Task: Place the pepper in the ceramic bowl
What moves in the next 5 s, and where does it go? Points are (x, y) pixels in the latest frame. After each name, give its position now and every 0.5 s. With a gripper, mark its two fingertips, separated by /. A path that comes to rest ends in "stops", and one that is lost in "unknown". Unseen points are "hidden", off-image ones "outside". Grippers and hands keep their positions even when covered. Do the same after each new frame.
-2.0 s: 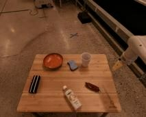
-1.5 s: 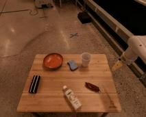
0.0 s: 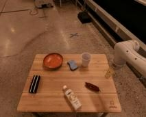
robot's right gripper: (106, 78)/(115, 68) (100, 84)/(106, 73) (95, 91)/(99, 78) (93, 92)/(97, 79) (92, 91)/(96, 82) (92, 90)/(94, 82) (91, 83)/(91, 82) (85, 79)/(86, 75) (76, 78)/(78, 72) (76, 82)/(80, 70) (75, 82)/(79, 70)

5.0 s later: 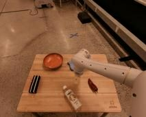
dark red pepper: (93, 86) (93, 86) (93, 86) (93, 86) (93, 86) (93, 86) (93, 86) (92, 84) (85, 79) (74, 70) (66, 63)
robot's right gripper: (75, 82)/(79, 70) (78, 84)/(82, 72) (81, 85)/(86, 73) (88, 84)/(95, 73) (89, 88)/(96, 78) (89, 91)/(96, 81) (91, 88)/(94, 84) (93, 86)/(93, 85) (85, 79)/(85, 79) (75, 73)/(75, 72) (65, 65)/(66, 64)

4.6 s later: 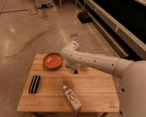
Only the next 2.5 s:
dark red pepper: (72, 69) (64, 61) (58, 54) (57, 51) (56, 52) (52, 62)
robot's right gripper: (72, 71)/(73, 70) (63, 64)/(64, 63) (60, 58)/(62, 55) (57, 57)/(62, 50) stops

